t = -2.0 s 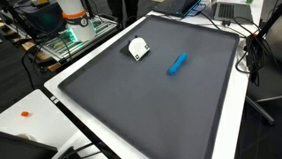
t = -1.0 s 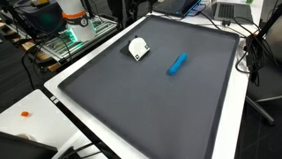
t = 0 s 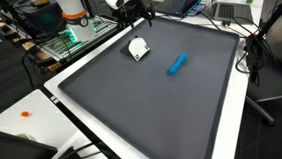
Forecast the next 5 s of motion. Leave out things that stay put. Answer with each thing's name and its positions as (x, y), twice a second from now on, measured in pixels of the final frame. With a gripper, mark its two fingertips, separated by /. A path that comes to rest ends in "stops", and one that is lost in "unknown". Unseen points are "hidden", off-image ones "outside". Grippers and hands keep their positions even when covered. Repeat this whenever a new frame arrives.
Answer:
white dough scraper: (139, 49) (139, 49) (139, 49) (139, 49) (140, 48) (143, 47) (147, 45) (160, 38) (174, 37) (179, 41) (183, 45)
gripper: (133, 27)/(150, 25) (133, 32)/(147, 33) (131, 35)/(146, 38) (132, 40)/(145, 42) (137, 43)/(141, 44) (141, 43)/(142, 43) (148, 40)/(149, 40) (160, 32)/(161, 32) (172, 33)/(173, 32) (178, 39)/(178, 39) (180, 40)/(180, 40)

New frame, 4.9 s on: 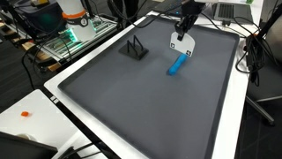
white dough scraper: (182, 44) (184, 47) (185, 50) (186, 52) (185, 54) stops
gripper: (179, 40)/(180, 40) (182, 42)/(182, 42) (183, 47)/(183, 46) (184, 49)/(184, 48) (183, 51)/(183, 50) stops

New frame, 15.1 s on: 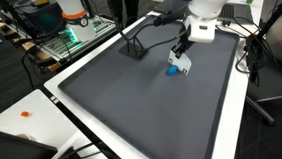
white dough scraper: (179, 62) (179, 61) (180, 59) (182, 57) (181, 59) (178, 62) (176, 63) (175, 65) stops
gripper: (177, 58)/(177, 57) (177, 56)/(177, 56) (177, 55)/(177, 55) (179, 53)/(179, 53) (177, 55)/(178, 55) (174, 58)/(174, 58) (172, 59)/(173, 59) stops

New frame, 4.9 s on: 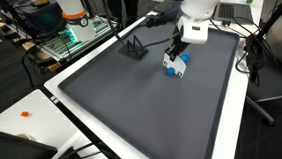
white dough scraper: (174, 65) (174, 65) (174, 63) (176, 60) (177, 53) (171, 42) (161, 34) (151, 31) (144, 35) (141, 40) (140, 44)
gripper: (171, 60)/(172, 60) (171, 60)/(172, 60) (172, 58)/(172, 58) (172, 57)/(173, 57) (174, 49)/(174, 49) (169, 36)/(169, 35) (160, 26)/(161, 26) (151, 24)/(152, 24) (144, 29)/(145, 29) (143, 35)/(143, 36) (142, 39)/(142, 40)

